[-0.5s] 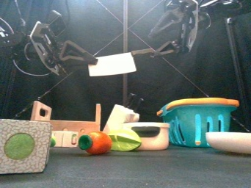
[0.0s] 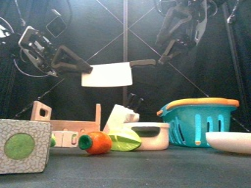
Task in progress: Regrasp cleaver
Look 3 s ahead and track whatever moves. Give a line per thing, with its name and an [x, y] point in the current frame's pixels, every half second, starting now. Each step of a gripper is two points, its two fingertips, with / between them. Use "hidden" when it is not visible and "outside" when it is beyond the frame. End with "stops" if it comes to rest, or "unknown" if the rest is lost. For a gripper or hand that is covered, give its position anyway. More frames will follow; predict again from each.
cleaver with black handle: [111, 73] [110, 74] [110, 75] [109, 76] [109, 80] [109, 85] [109, 90]
robot's left gripper: [94, 70]/[91, 65] [92, 71]/[88, 66] [92, 71]/[88, 67] [92, 71]/[88, 67] [92, 73]/[88, 69] [92, 84]/[89, 80] [92, 85]/[88, 81]
robot's right gripper: [159, 39]/[161, 57] [165, 39]/[167, 59] [153, 42]/[151, 62] [146, 53]/[145, 70] [145, 65]/[144, 72] [145, 70]/[145, 75] [145, 76]/[145, 81]

